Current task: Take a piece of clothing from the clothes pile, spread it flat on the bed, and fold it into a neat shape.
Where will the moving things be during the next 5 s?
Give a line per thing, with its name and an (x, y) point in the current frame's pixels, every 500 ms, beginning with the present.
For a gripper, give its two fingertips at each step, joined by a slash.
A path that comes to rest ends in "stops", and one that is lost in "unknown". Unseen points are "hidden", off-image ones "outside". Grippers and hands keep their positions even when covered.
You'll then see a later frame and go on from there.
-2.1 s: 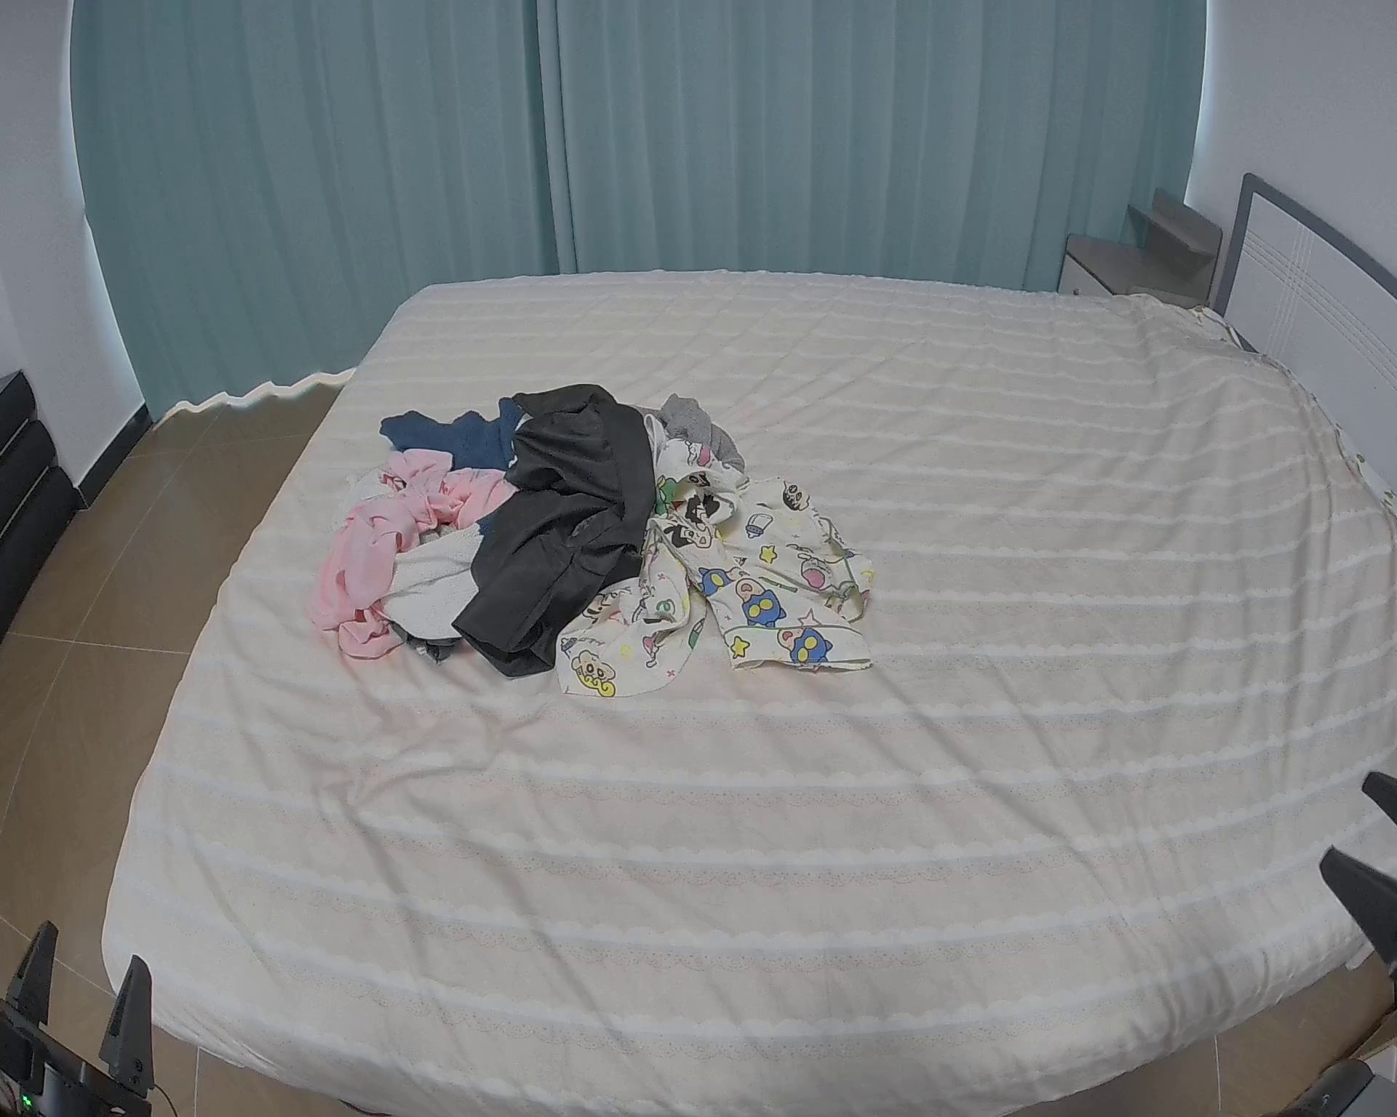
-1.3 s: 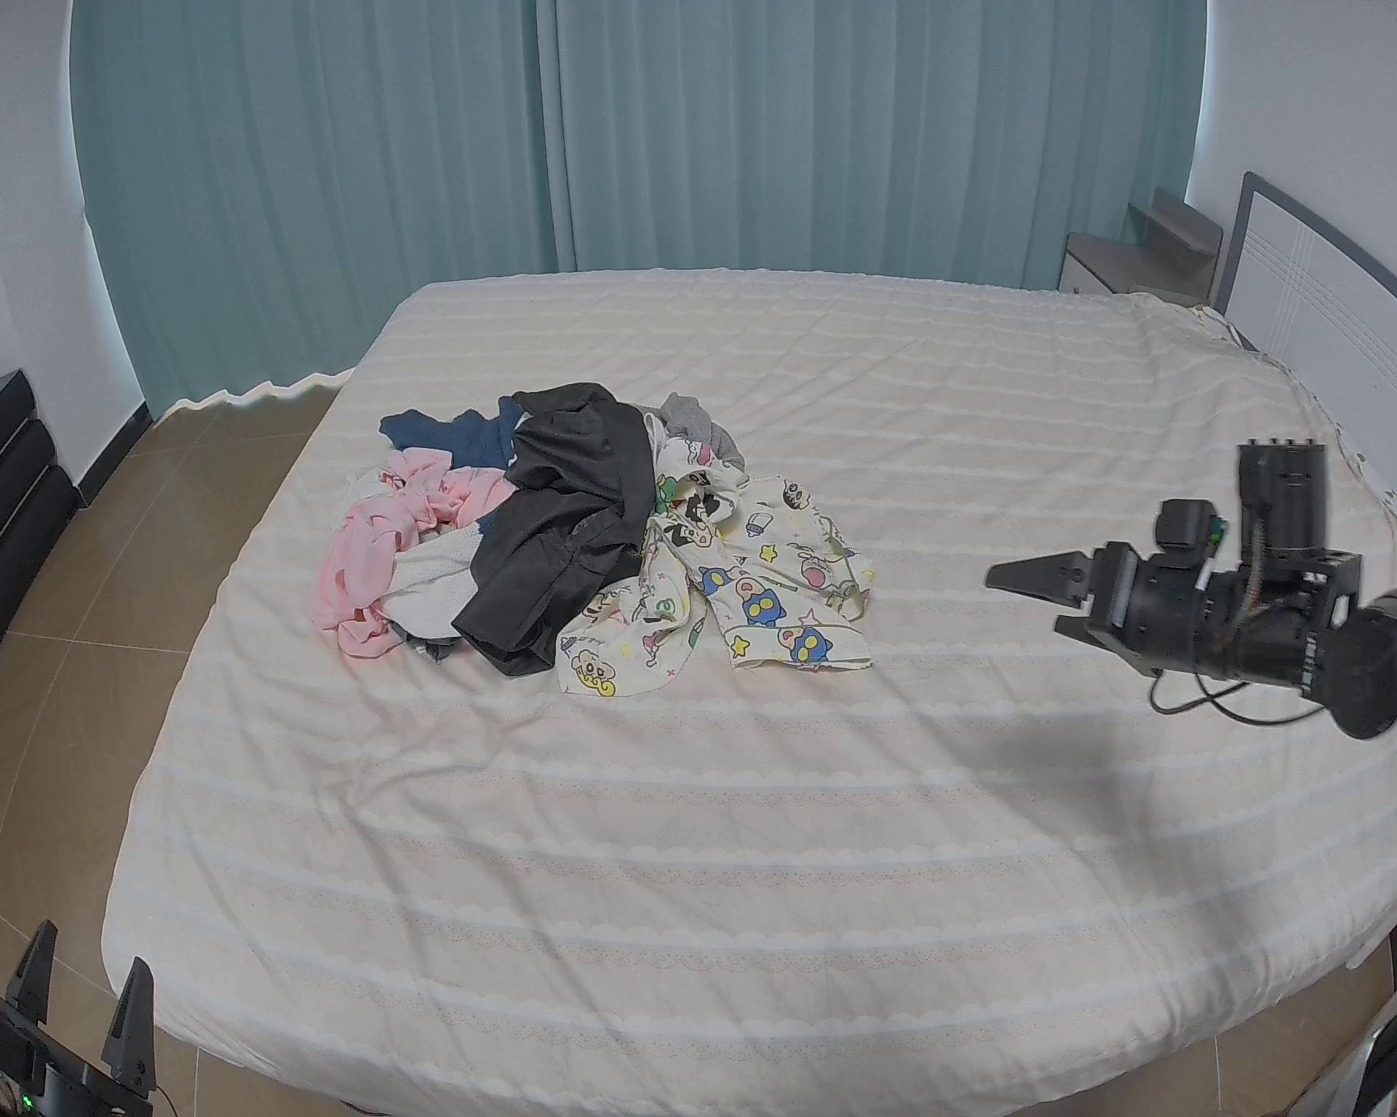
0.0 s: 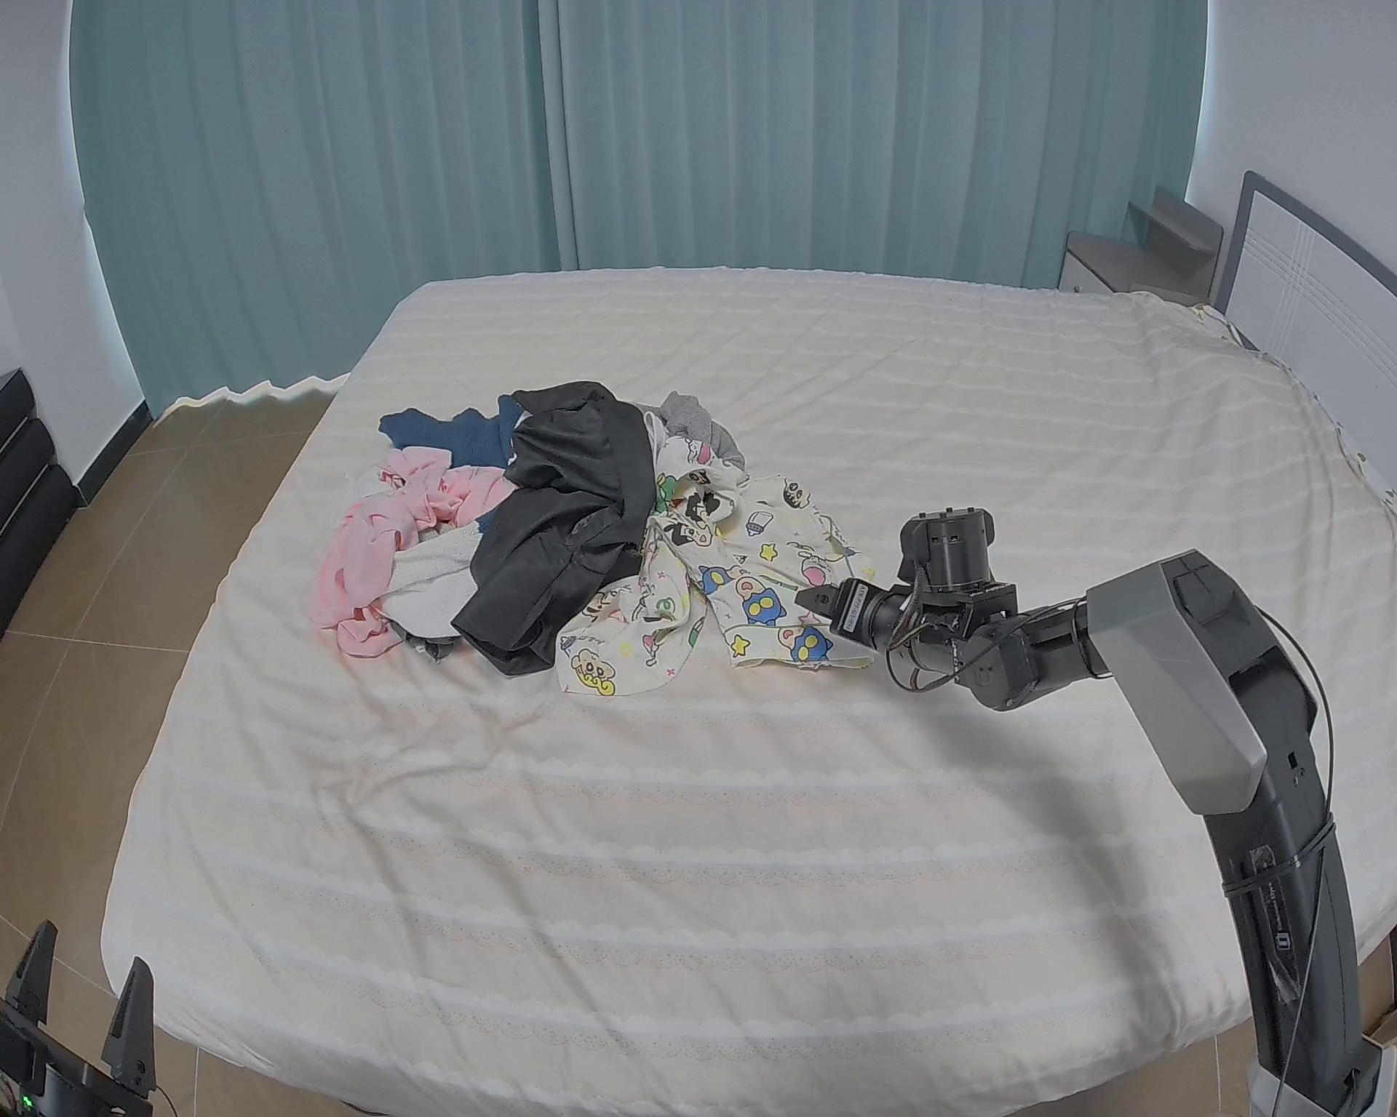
white cartoon-print pajama shirt: (725, 580) (725, 580) (725, 580) (737, 590) (758, 603) (822, 634) (905, 662) (919, 620) (877, 609) (755, 582) (613, 552)
robot's left gripper: (51, 932)/(137, 969) (51, 932)/(137, 969) (51, 932)/(137, 969) (51, 932)/(137, 969) (52, 930)/(141, 973) (11, 845)/(93, 965) (174, 816)/(247, 946) (380, 860)/(456, 982) (396, 855)/(464, 957) (425, 917)/(479, 1009) (437, 846)/(495, 928)
robot's right gripper: (801, 587)/(875, 618) (787, 604)/(860, 632) (812, 630)/(816, 631) (839, 648)/(844, 651) (887, 674)/(892, 676) (1002, 584)/(1005, 585) (1069, 448)/(1070, 450) (1043, 313)/(1042, 317) (967, 146)/(964, 155) outside outside

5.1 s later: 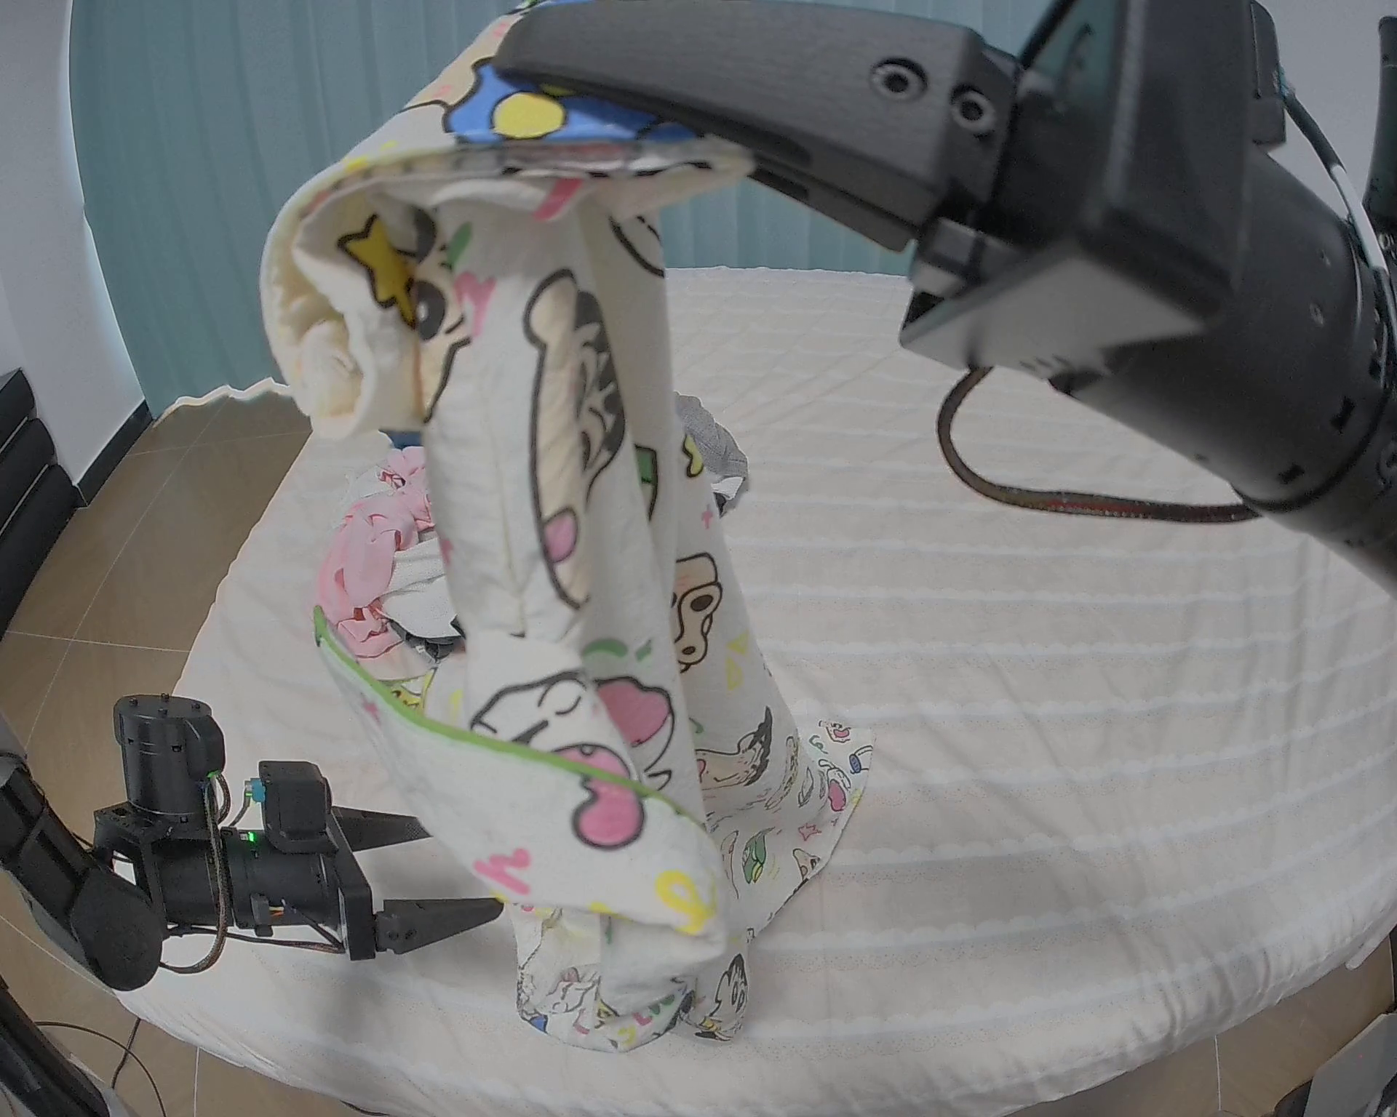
white cartoon-print pajama shirt: (585, 545) (573, 561) (579, 562) (582, 569) (565, 569) (533, 570) (650, 606) (760, 644) (788, 661) (745, 645) (734, 654)
robot's left gripper: (431, 826)/(491, 901) (468, 832)/(513, 904) (496, 851)/(533, 930) (515, 842)/(546, 913) (530, 853)/(550, 923) (536, 864)/(549, 908) (520, 872)/(521, 875) (431, 799)/(432, 802) (270, 616)/(272, 617) (129, 557)/(131, 557) (49, 524)/(51, 525)
robot's right gripper: outside outside (520, 2)/(532, 18) (526, 10)/(538, 26) outside outside (704, 50)/(711, 63) (983, 193)/(985, 199) (1136, 279)/(1137, 282) (1283, 404)/(1282, 405) (1338, 451)/(1336, 450)

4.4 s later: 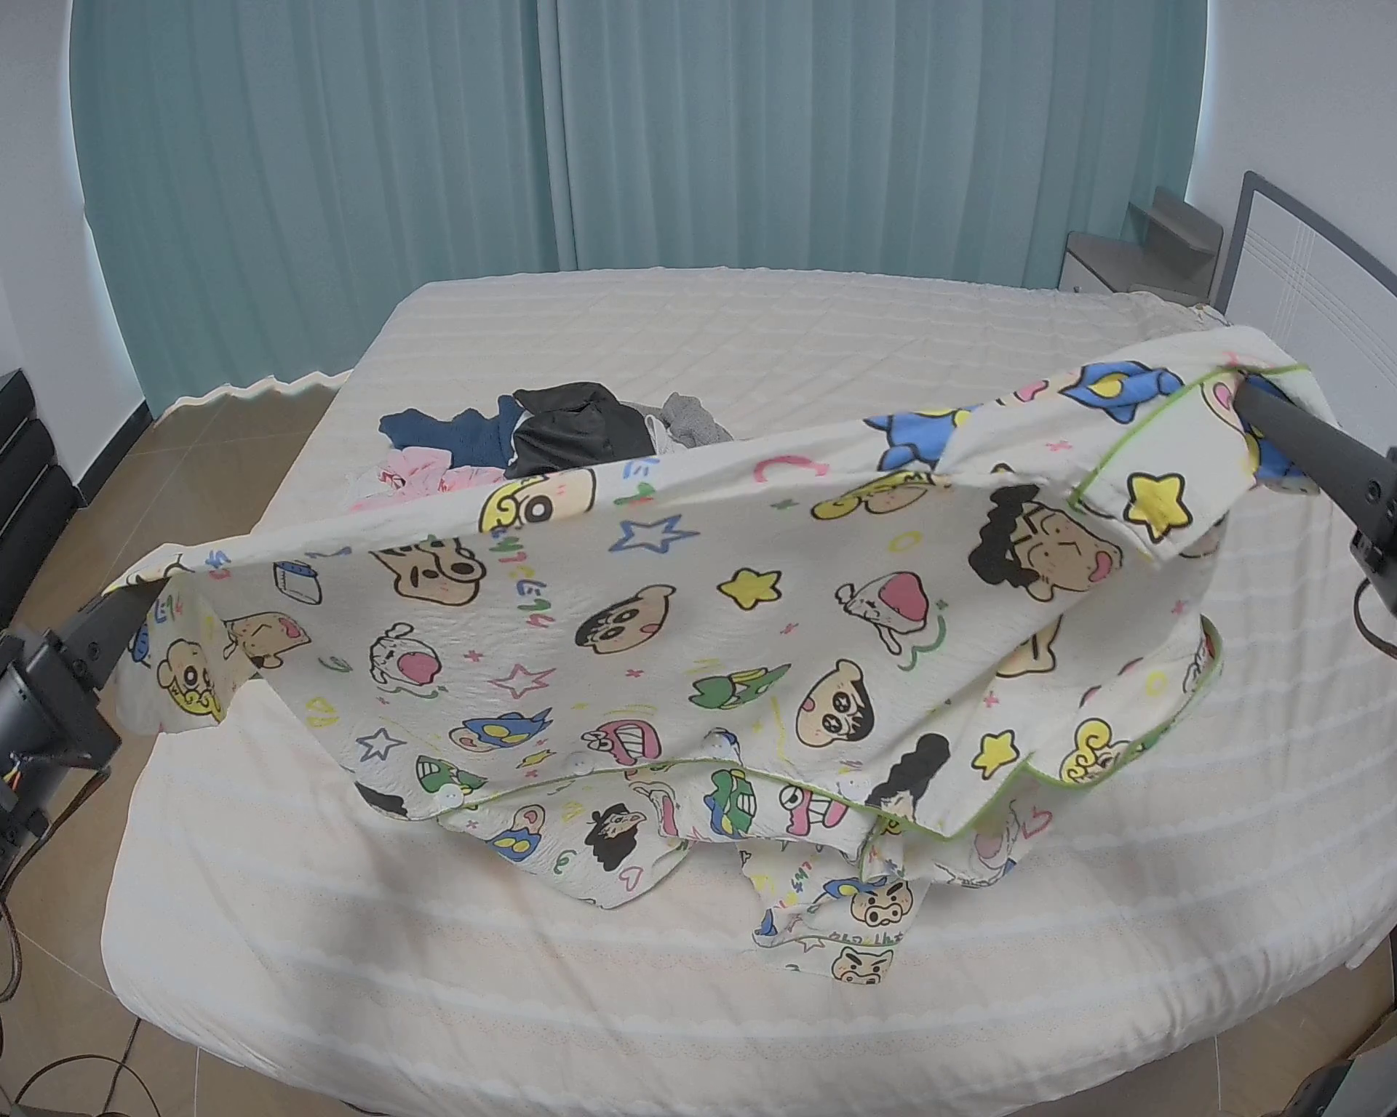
white cartoon-print pajama shirt: (747, 644) (736, 652) (726, 660) (722, 666) (723, 692) (722, 722) (726, 719) (729, 740) stops
robot's left gripper: (148, 557)/(151, 556) (56, 524)/(58, 524) (41, 525)/(43, 526) (41, 529)/(43, 530) (44, 530)/(46, 531) (45, 534)/(47, 535) (58, 553)/(59, 555) stops
robot's right gripper: (1257, 371)/(1257, 373) (1342, 451)/(1340, 450) (1327, 453)/(1326, 452) (1337, 451)/(1335, 450) (1388, 437)/(1385, 435) (1373, 454)/(1370, 451) stops

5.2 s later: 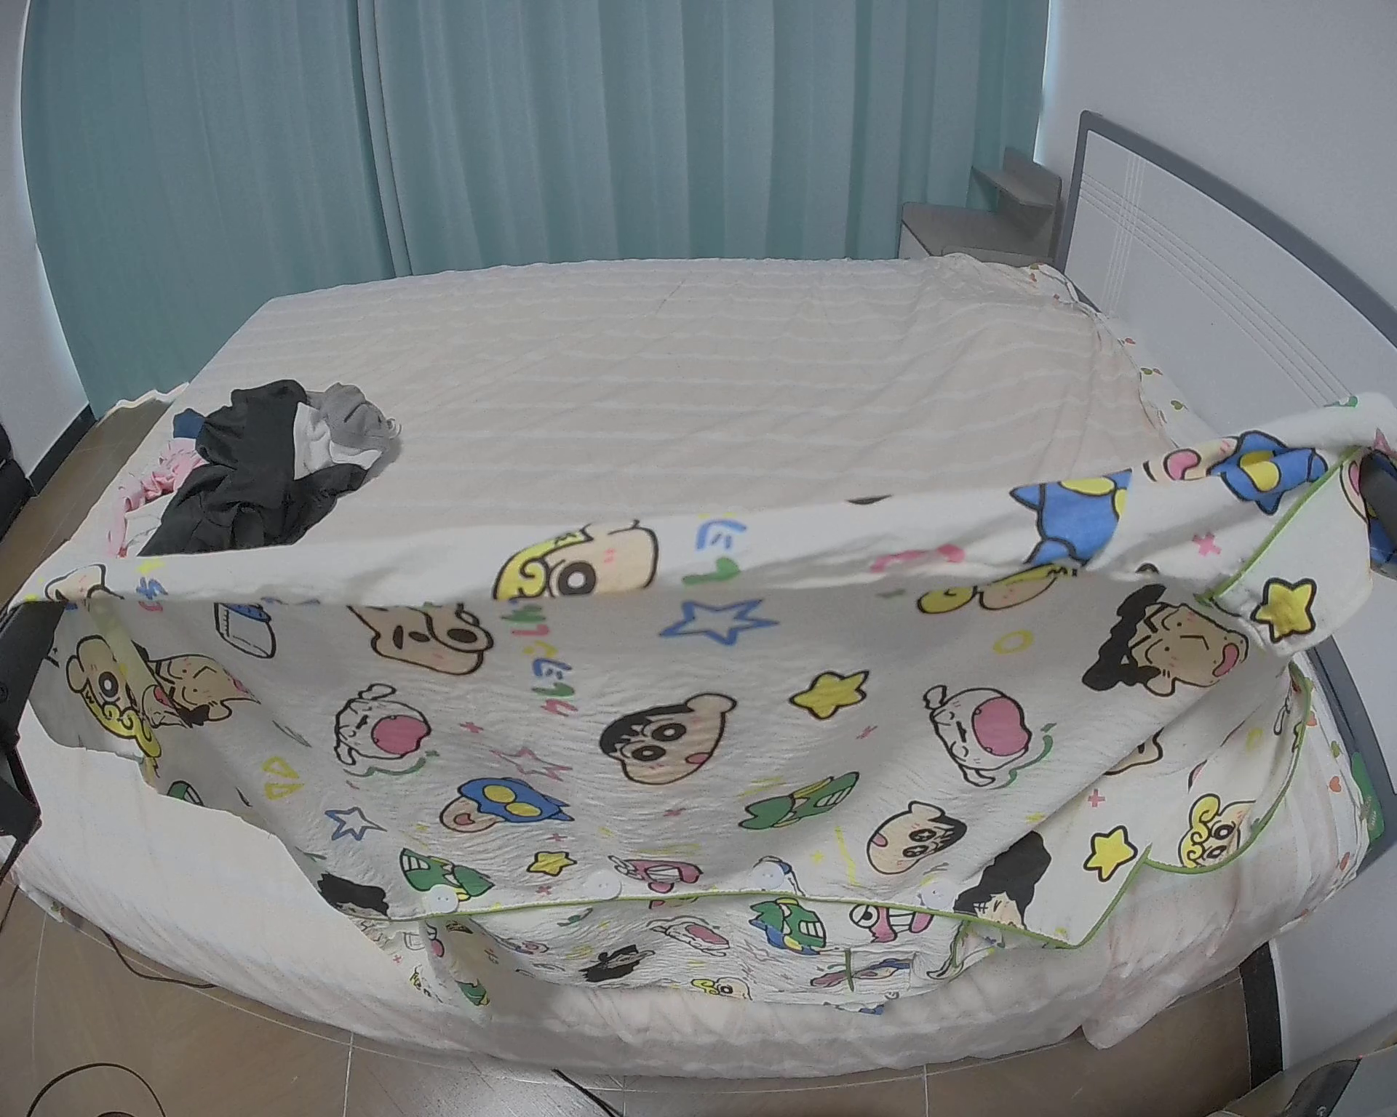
white cartoon-print pajama shirt: (731, 737) (745, 711) (751, 701) (732, 761) (719, 775) (716, 773) (719, 795) (725, 826) (729, 853) (726, 862) (725, 878)
robot's left gripper: (57, 557)/(58, 558) (58, 558)/(59, 560) (68, 579)/(70, 581) (107, 635)/(109, 637) (186, 652)/(189, 653) (230, 613)/(234, 614) (275, 599)/(279, 599) (348, 591)/(352, 591) (399, 621)/(403, 620) (419, 633)/(423, 632) (418, 638)/(450, 630)
robot's right gripper: (1380, 445)/(1377, 443) outside outside (1320, 501)/(1319, 498) (1227, 534)/(1229, 533) (1193, 483)/(1195, 482) (1152, 495)/(1155, 494) (1109, 532)/(1112, 532) (1061, 579)/(1065, 579) (1012, 575)/(1015, 575) (969, 597)/(998, 600)

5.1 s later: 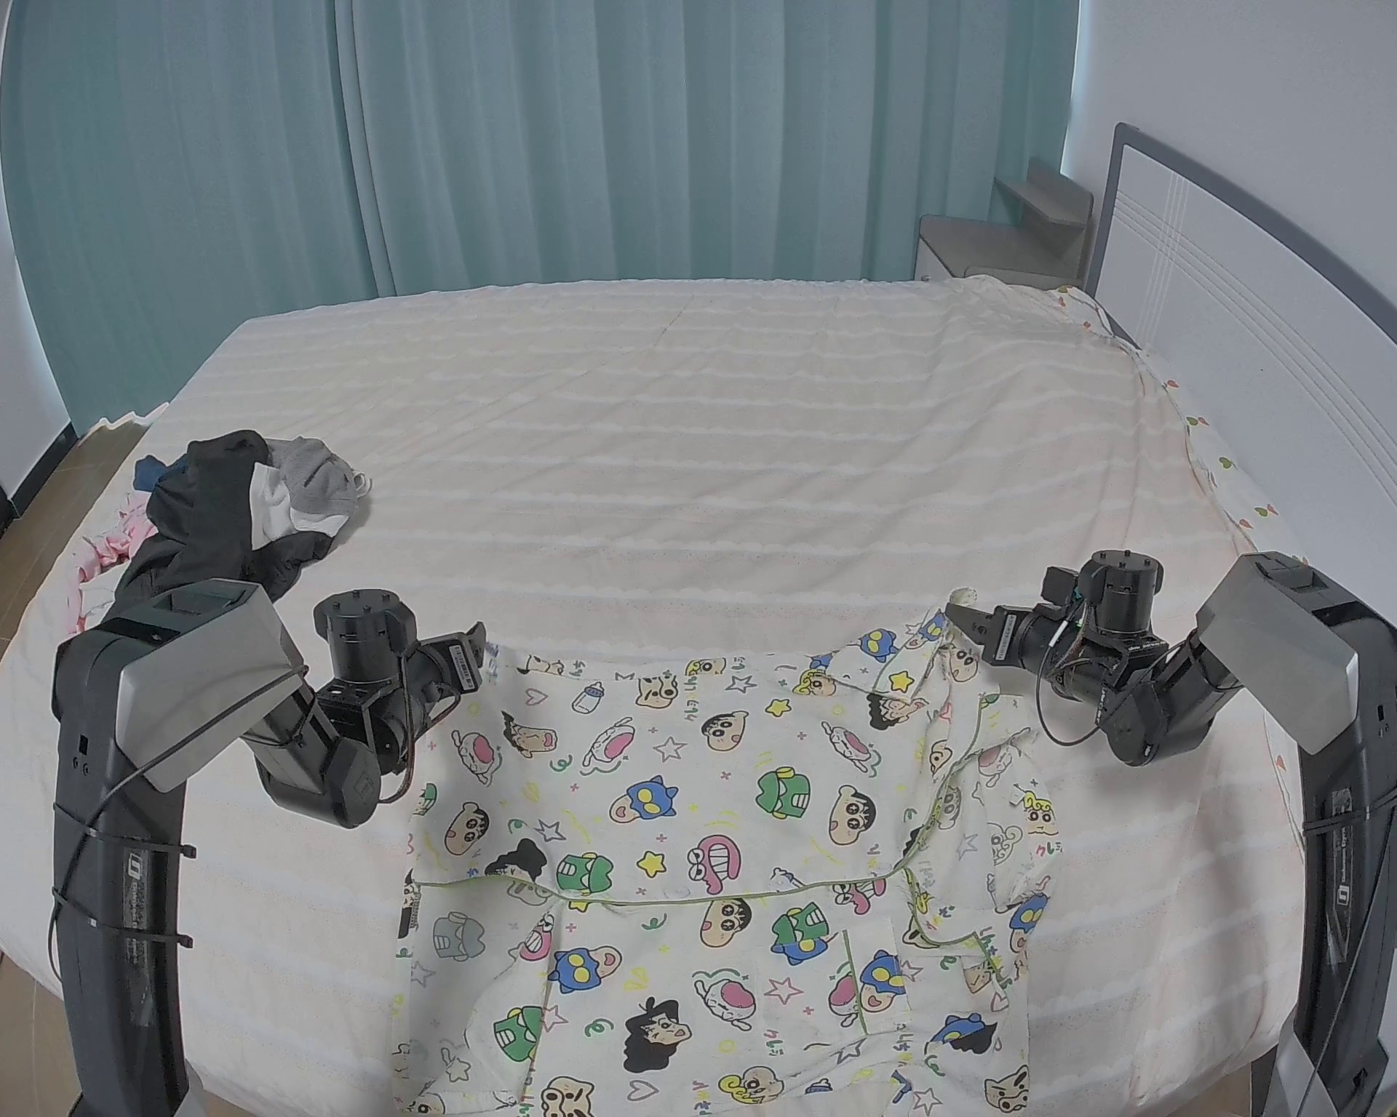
robot's left gripper: (404, 640)/(469, 624) (351, 590)/(430, 556) (305, 629)/(377, 579) (230, 686)/(289, 622) (214, 676)/(271, 611) (214, 676)/(270, 610) (213, 676)/(269, 611) (214, 682)/(271, 618) (216, 687)/(273, 624) stops
robot's right gripper: (950, 597)/(1005, 602) (969, 533)/(1022, 573) (921, 561)/(976, 607) (860, 642)/(925, 683) (847, 637)/(916, 677) (814, 590)/(883, 631) (830, 476)/(891, 527) (902, 562)/(970, 601) (1038, 636)/(1095, 666) (1021, 709)/(1077, 728) (997, 750)/(1054, 766)

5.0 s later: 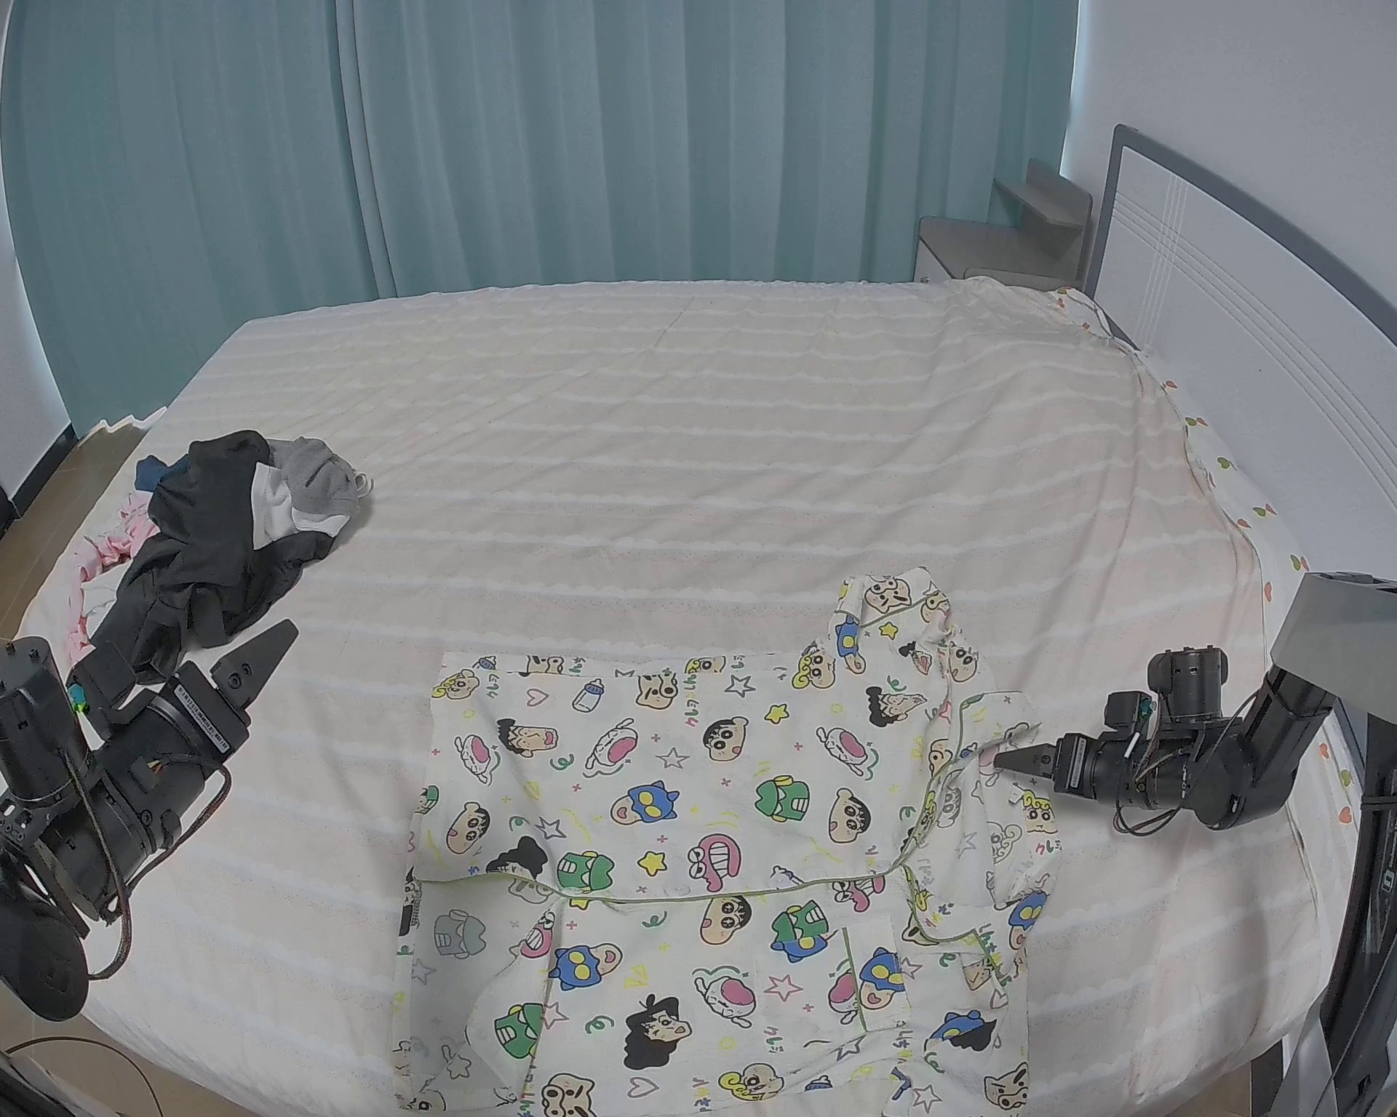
white cartoon-print pajama shirt: (729, 873) (729, 873) (732, 871) (743, 868) (756, 865) (768, 862) stops
robot's left gripper: (223, 693)/(280, 630) (223, 693)/(281, 630) (223, 692)/(281, 630) (222, 691)/(280, 628) (221, 690)/(279, 627) (221, 690)/(279, 627) (258, 715)/(320, 659) (406, 847)/(469, 787) (476, 968)/(548, 926) (493, 1008)/(583, 998) (488, 1010)/(585, 1007)
robot's right gripper: (997, 750)/(1054, 766) (1015, 772)/(1033, 777) (1042, 762)/(1044, 763) (1077, 725)/(1079, 726) (1102, 711)/(1104, 712) (1118, 710)/(1120, 711) (1101, 693)/(1153, 716) (1170, 667)/(1212, 714) (1204, 630)/(1242, 679) stops

